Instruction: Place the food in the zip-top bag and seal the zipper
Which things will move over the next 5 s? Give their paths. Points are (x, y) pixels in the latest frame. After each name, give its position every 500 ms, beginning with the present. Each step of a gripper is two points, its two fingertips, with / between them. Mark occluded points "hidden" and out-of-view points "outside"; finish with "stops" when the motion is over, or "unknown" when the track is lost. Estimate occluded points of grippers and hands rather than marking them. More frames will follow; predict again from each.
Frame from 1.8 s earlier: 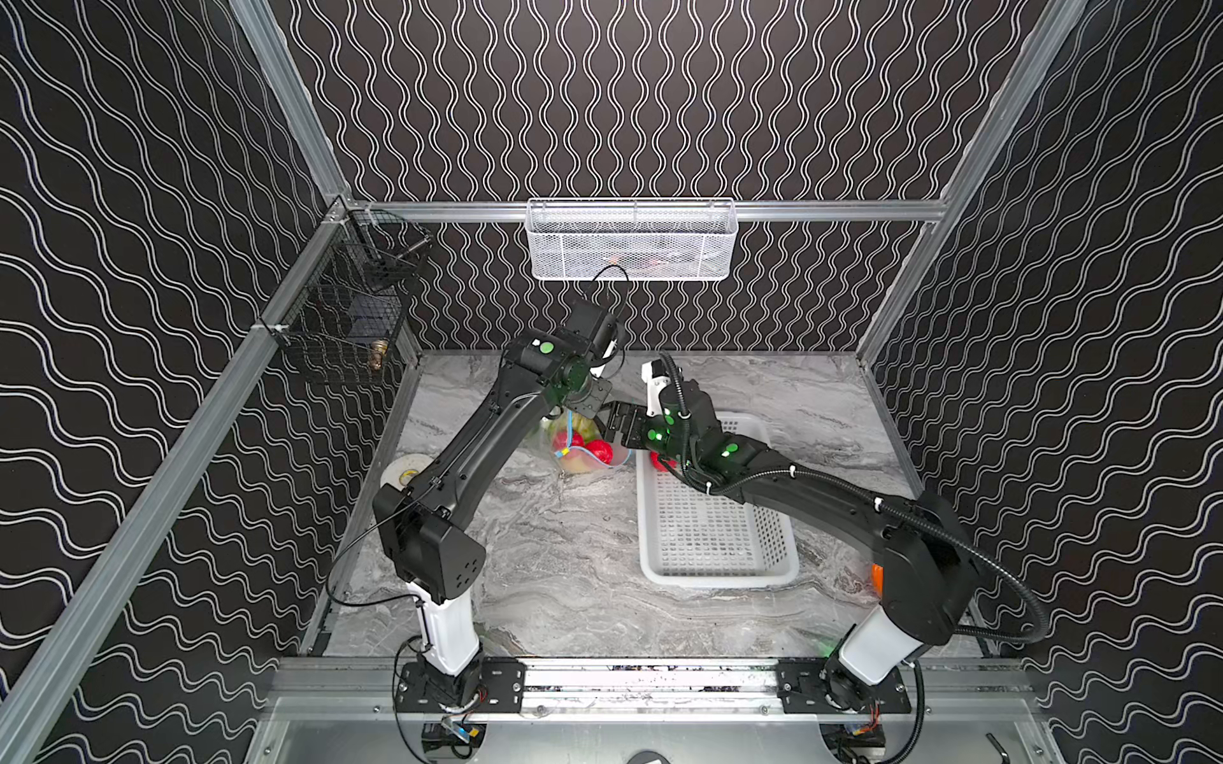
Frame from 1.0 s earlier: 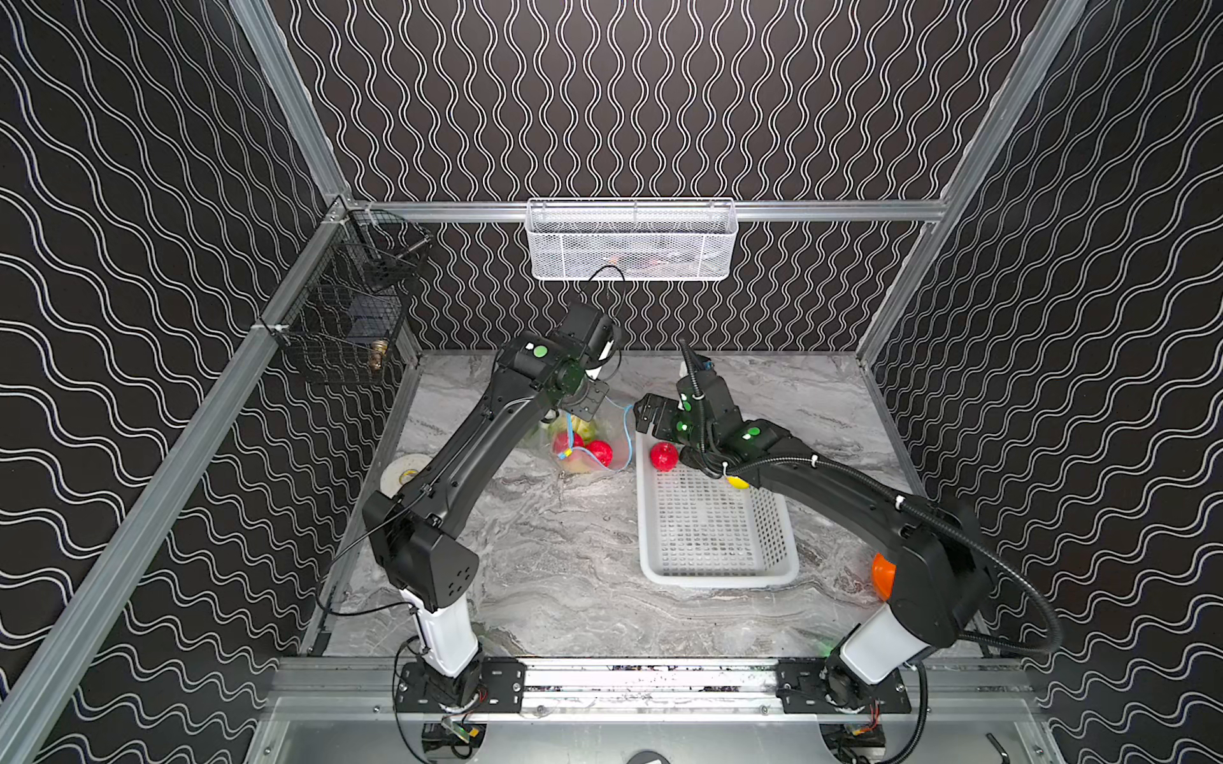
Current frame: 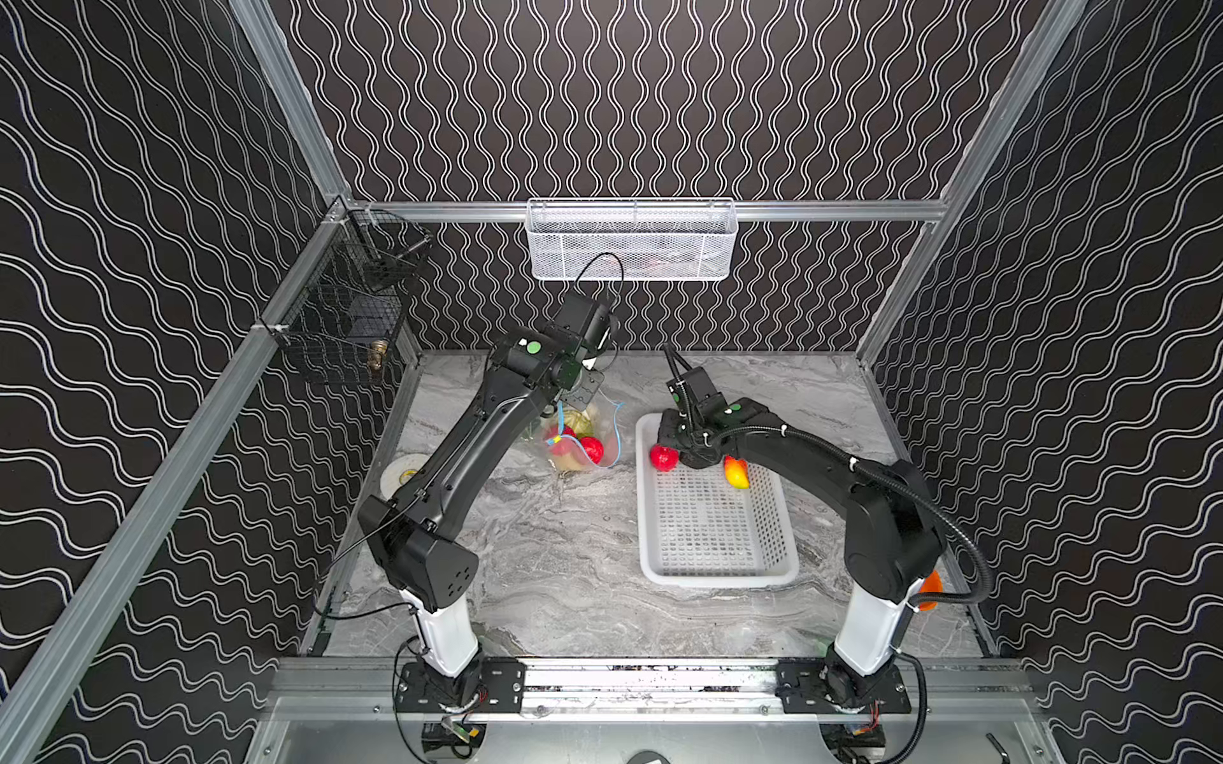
red apple: (663, 456) (663, 456) (663, 456) (663, 456) (663, 456) (663, 456) (666, 449) (670, 438) (674, 426) (670, 414) (663, 405)
robot's right gripper: (660, 431)/(682, 435) (659, 439)/(676, 442) (662, 443)/(675, 445) (665, 445)/(674, 447) (667, 445)/(672, 446) (671, 445)/(671, 445) (678, 443)/(678, 443) (685, 436)/(685, 436) (691, 423)/(691, 423) (691, 410)/(692, 410) (682, 405)/(682, 405)

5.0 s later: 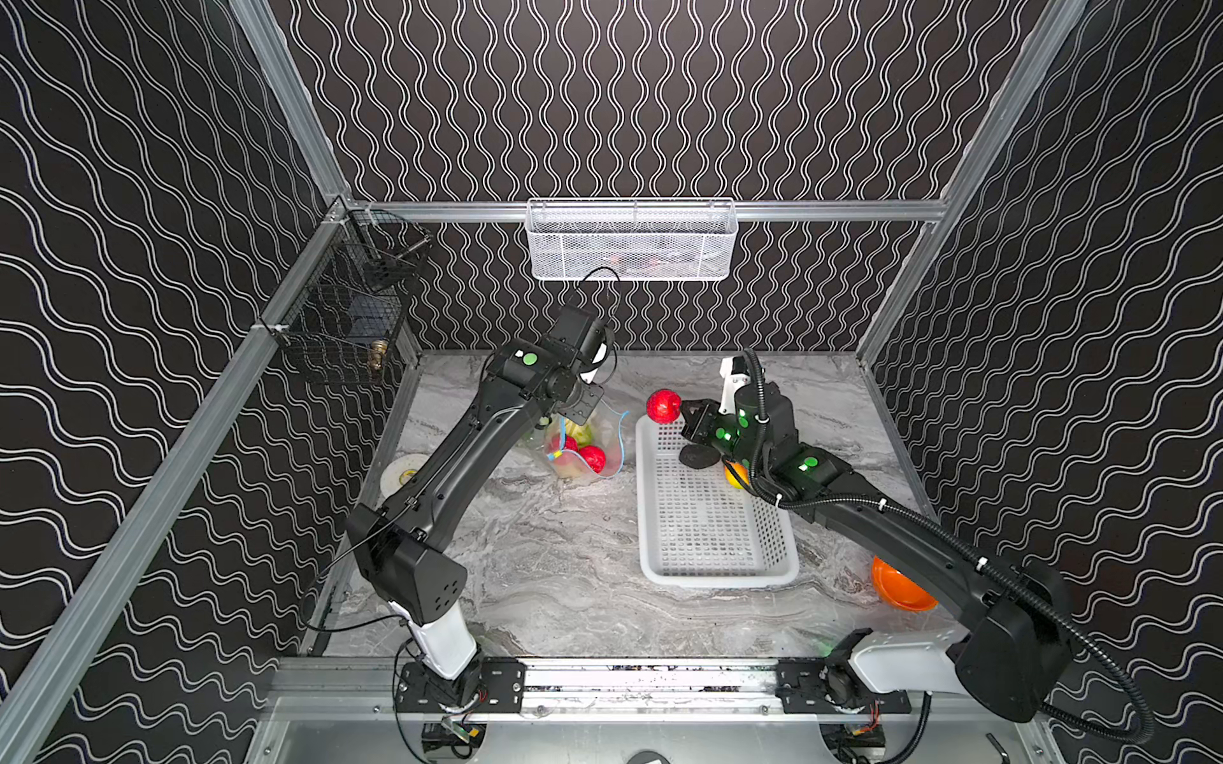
red apple: (663, 405) (639, 410) (615, 415) (592, 419) (576, 420) (574, 420) (577, 427) (580, 432) stops
robot's right gripper: (682, 405)/(682, 405) (659, 406)/(659, 406) (635, 413)/(635, 413) (613, 414)/(613, 414) (589, 418)/(589, 418) (592, 413)/(592, 413) (573, 408)/(596, 408) (586, 406)/(615, 405) (617, 393)/(660, 396) (644, 395)/(689, 402) (659, 412)/(706, 418)

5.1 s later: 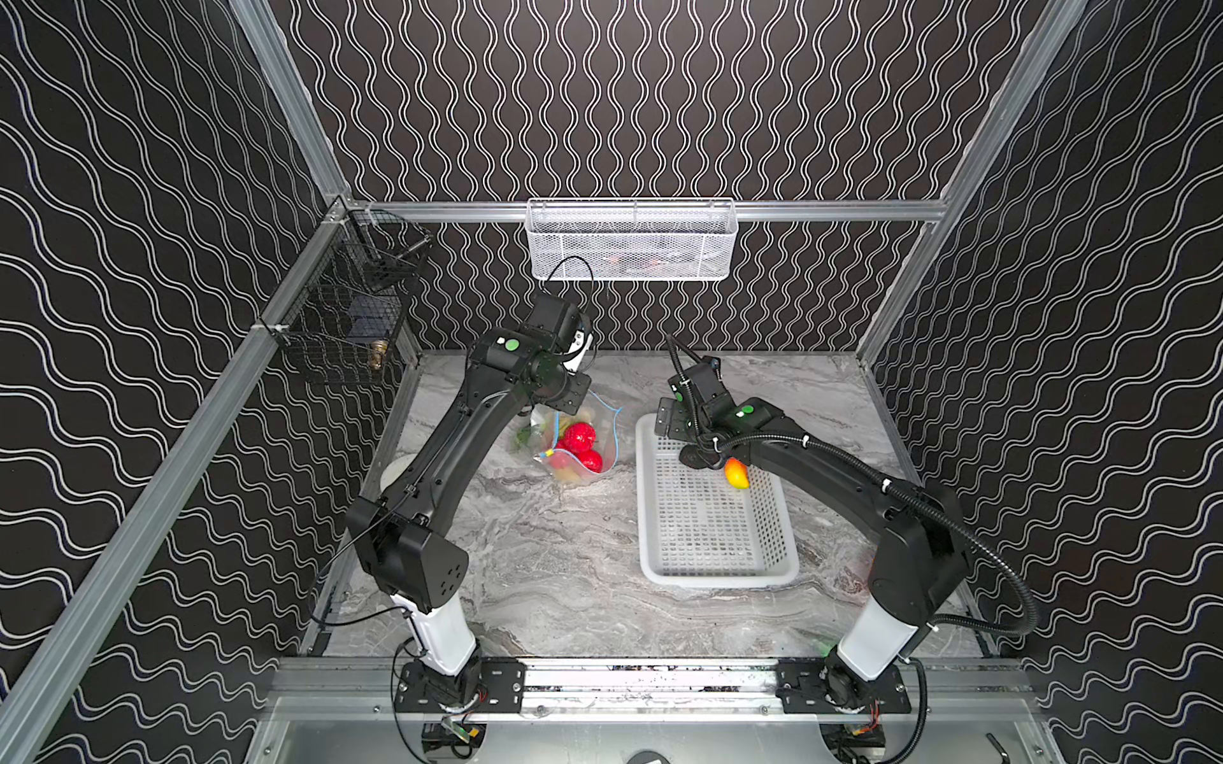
yellow-red mango: (736, 470) (736, 470) (736, 470) (736, 470) (736, 470) (732, 470) (730, 469) (728, 464) (724, 457) (715, 446) (702, 432)
robot's right gripper: (665, 416)/(711, 422) (685, 434)/(732, 440) (694, 449)/(740, 455) (698, 462)/(742, 467) (712, 464)/(740, 465) (720, 464)/(744, 465) (724, 465)/(738, 465) (724, 464)/(736, 464) (720, 454)/(732, 455) (710, 443)/(722, 445) (695, 428)/(707, 431)

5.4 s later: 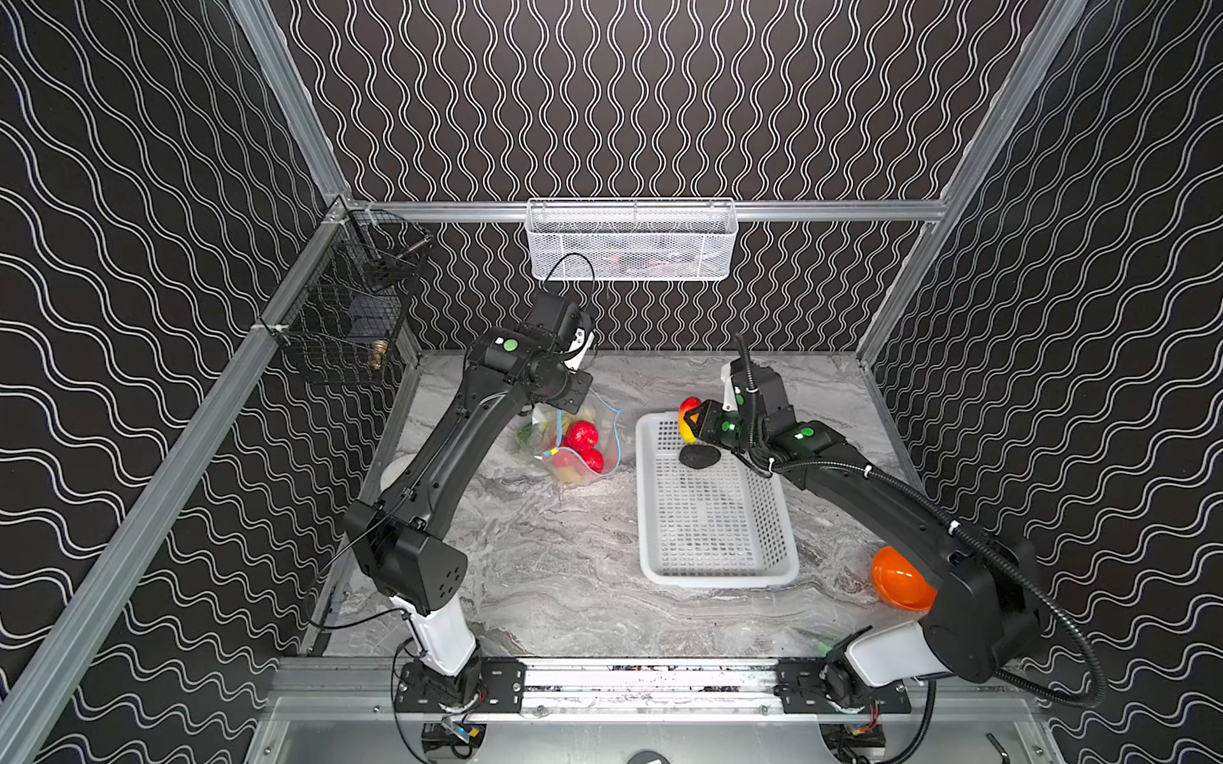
yellow-red mango: (692, 420) (684, 413) (657, 411) (632, 410) (607, 410) (587, 417) (573, 430) (566, 432) (564, 436) stops
robot's right gripper: (687, 416)/(698, 419) (680, 410)/(690, 413) (655, 409)/(665, 411) (628, 405)/(638, 405) (606, 409)/(616, 409) (582, 416)/(593, 415) (565, 423)/(576, 420) (551, 412)/(578, 403) (578, 414)/(611, 404) (601, 409)/(643, 400) (634, 401)/(678, 405)

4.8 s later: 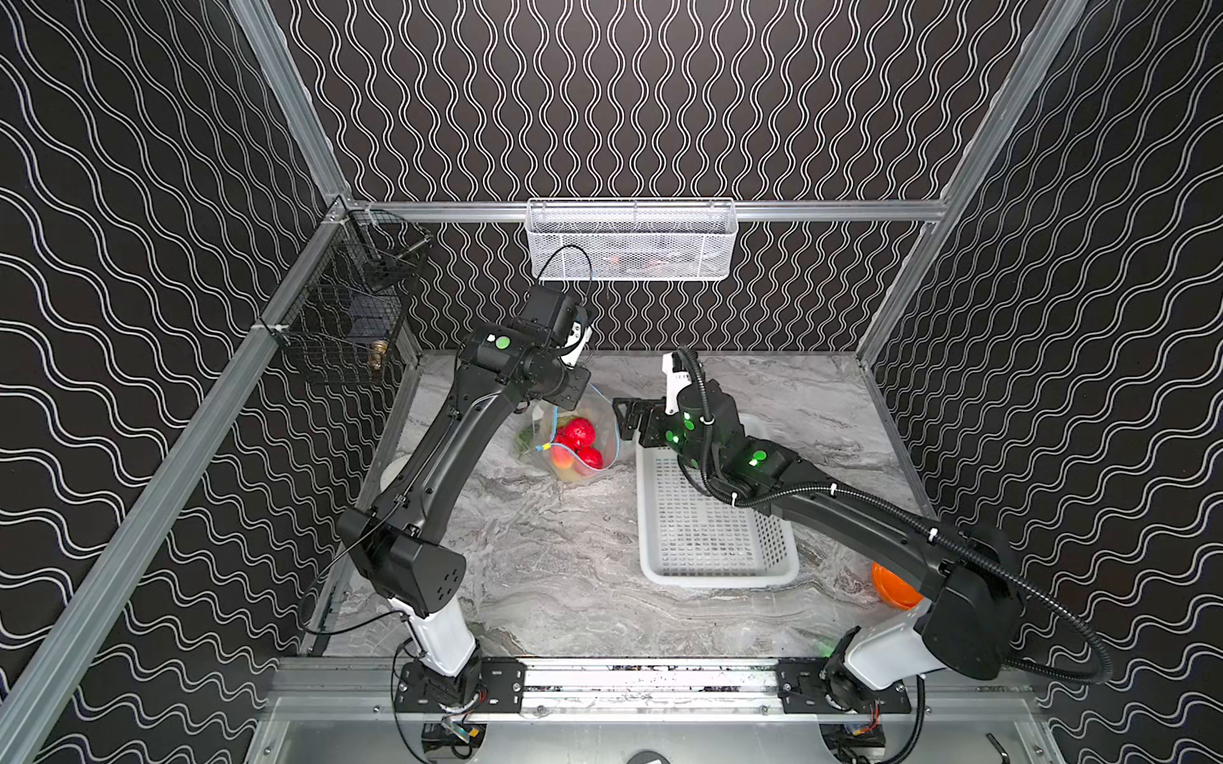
robot's right gripper: (617, 402)/(661, 400) (645, 403)/(689, 412) (669, 408)/(712, 426) (693, 419)/(731, 448) (691, 427)/(724, 459) (692, 439)/(718, 469) (695, 445)/(717, 472) (693, 445)/(713, 472) (697, 451)/(711, 468) (693, 447)/(707, 463) (687, 441)/(702, 455)

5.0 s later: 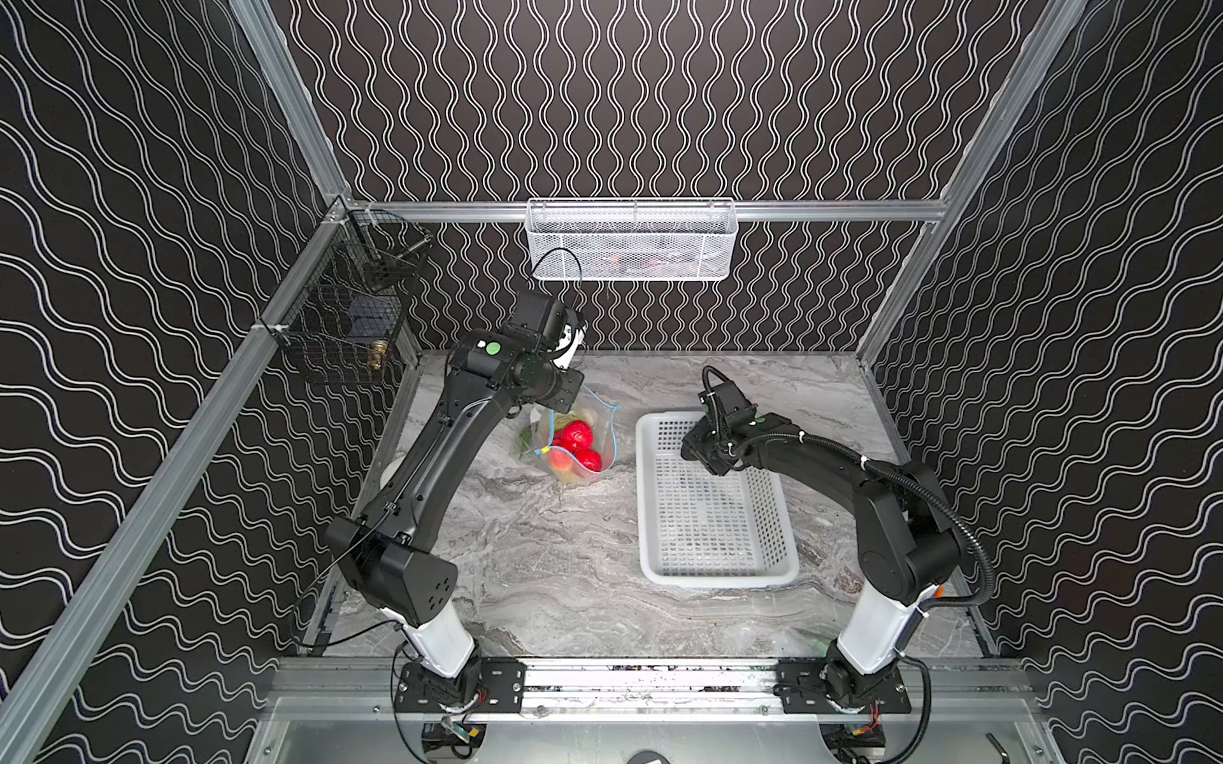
dark avocado: (697, 447) (691, 437) (687, 422) (680, 405) (661, 390) (635, 385) (608, 389) (589, 402) (581, 418) stops
robot's right gripper: (687, 441)/(702, 455) (682, 435)/(697, 449) (679, 418)/(694, 431) (670, 401)/(684, 414) (648, 390)/(662, 398) (622, 390)/(638, 393) (595, 397)/(611, 397) (579, 414)/(596, 410) (570, 430)/(587, 426) stops

